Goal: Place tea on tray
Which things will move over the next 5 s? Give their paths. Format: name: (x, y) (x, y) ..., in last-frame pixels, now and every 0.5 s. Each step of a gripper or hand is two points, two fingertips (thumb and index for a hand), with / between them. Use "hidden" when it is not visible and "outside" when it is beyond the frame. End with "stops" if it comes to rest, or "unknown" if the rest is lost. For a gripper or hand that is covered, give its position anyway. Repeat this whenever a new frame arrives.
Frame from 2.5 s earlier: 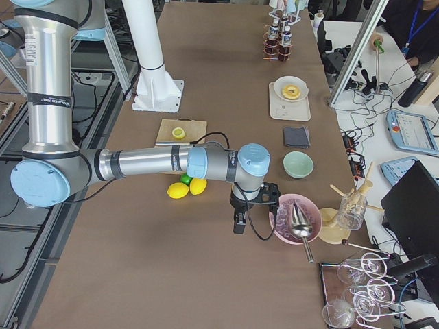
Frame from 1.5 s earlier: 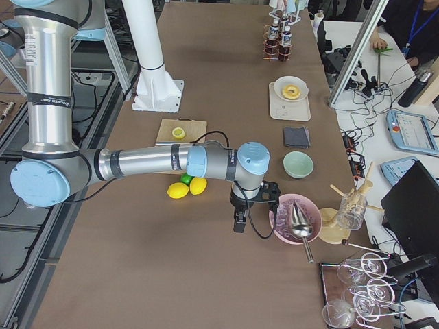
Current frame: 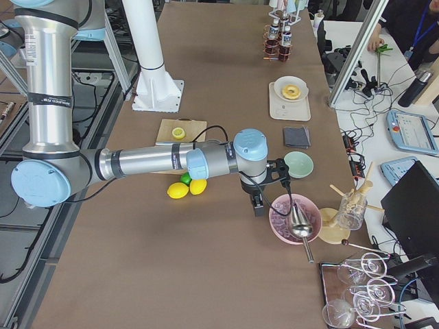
hand on the right: (434, 47)/(430, 51) (434, 38)/(432, 44) (435, 30)/(433, 37) (436, 23)/(434, 30) stops
robot's left gripper: outside outside (260, 5)/(259, 10) (263, 13)/(261, 19) (270, 20)/(268, 25) (275, 21)/(273, 27) (276, 20)/(275, 25) (276, 21)/(275, 26) (277, 22)/(276, 27) (277, 23)/(277, 26) (279, 18)/(279, 20)
robot's right gripper: (252, 190)/(257, 213) (258, 183)/(265, 205) stops

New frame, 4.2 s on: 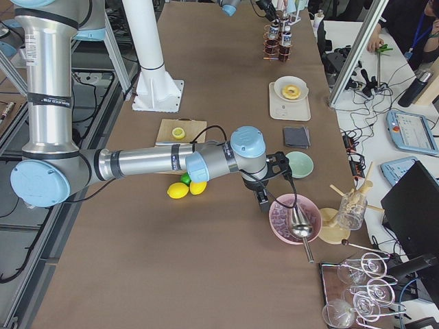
tea bottle with white cap: (272, 37) (273, 33) (273, 27) (272, 20) (271, 13) (262, 32) (250, 58) (242, 77) (240, 81) stops
hand on the left: (383, 43)/(377, 49) (383, 43)/(377, 49) (383, 43)/(377, 49) (383, 43)/(377, 49) (383, 43)/(377, 49) (383, 43)/(377, 49) (383, 43)/(377, 49) (383, 43)/(377, 49) (383, 43)/(377, 49) (386, 33)/(384, 39) (393, 20)/(395, 24)
hand on the right: (436, 23)/(433, 32) (436, 23)/(433, 32) (436, 23)/(433, 32) (436, 23)/(433, 32) (436, 23)/(433, 32) (436, 23)/(434, 28) (435, 25)/(436, 24) (433, 25)/(436, 21) (429, 23)/(433, 17) (426, 23)/(431, 17) (424, 27)/(428, 23)
robot's left gripper: (277, 23)/(276, 26) (278, 21)/(277, 24) (280, 12)/(279, 15) outside outside (270, 16)/(268, 19) (255, 47)/(253, 51) (246, 64)/(244, 68) (244, 68)/(242, 71) (244, 68)/(242, 72) (246, 55)/(240, 63)
robot's right gripper: (256, 185)/(264, 208) (256, 185)/(264, 207) (256, 185)/(264, 207) (256, 186)/(264, 208) (257, 183)/(265, 205) (260, 169)/(269, 190) (262, 157)/(272, 176) (262, 156)/(273, 174) (262, 155)/(273, 174) (262, 156)/(272, 174) (264, 152)/(274, 170)

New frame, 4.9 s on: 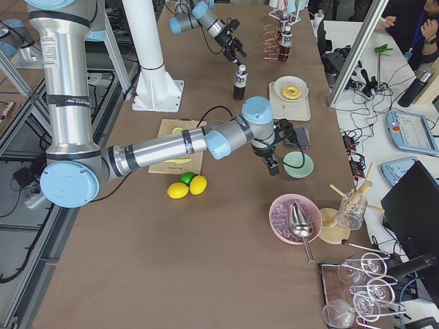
hand on the left: (392, 18)/(395, 23) (396, 28)/(395, 31) (401, 38)/(395, 40) (406, 35)/(403, 39) (412, 31)/(412, 37) (416, 28)/(419, 36) (414, 28)/(418, 36) (413, 29)/(416, 37) (406, 33)/(408, 40) (396, 39)/(393, 46) (388, 44)/(382, 51)
hand on the right: (425, 25)/(429, 20) (420, 37)/(420, 36) (415, 49)/(411, 52) (415, 44)/(410, 47) (417, 36)/(410, 40) (418, 30)/(411, 34) (417, 31)/(410, 35) (416, 31)/(409, 35) (420, 28)/(415, 29) (427, 22)/(427, 19) (432, 16)/(436, 10)
robot's left gripper: (245, 60)/(240, 67) (252, 41)/(247, 46) (248, 30)/(244, 36) (245, 15)/(240, 22) stops
robot's right gripper: (262, 154)/(273, 173) (272, 127)/(281, 144) (260, 81)/(265, 96) (240, 55)/(244, 67) (242, 59)/(245, 69) (241, 58)/(244, 67) (243, 62)/(246, 70) (244, 64)/(246, 72) (243, 67)/(245, 74) stops

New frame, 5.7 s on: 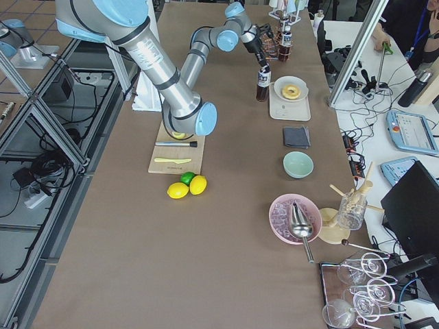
tea bottle with white cap: (263, 84) (278, 91) (292, 99) stops
robot's left gripper: (243, 15)/(238, 21) (243, 14)/(238, 20) (244, 11)/(239, 18) (245, 12)/(240, 18) (245, 11)/(240, 18) (245, 11)/(240, 18) (244, 9)/(240, 14) outside/(240, 1) outside outside outside
robot's right gripper: (266, 67)/(267, 70) (292, 76)/(293, 80) (301, 82)/(302, 86) (301, 83)/(302, 86) (299, 80)/(301, 88) (306, 70)/(308, 83) (292, 99)/(294, 114) (261, 157)/(265, 174) (235, 209)/(236, 233) (217, 230)/(216, 257) (216, 232)/(214, 258)

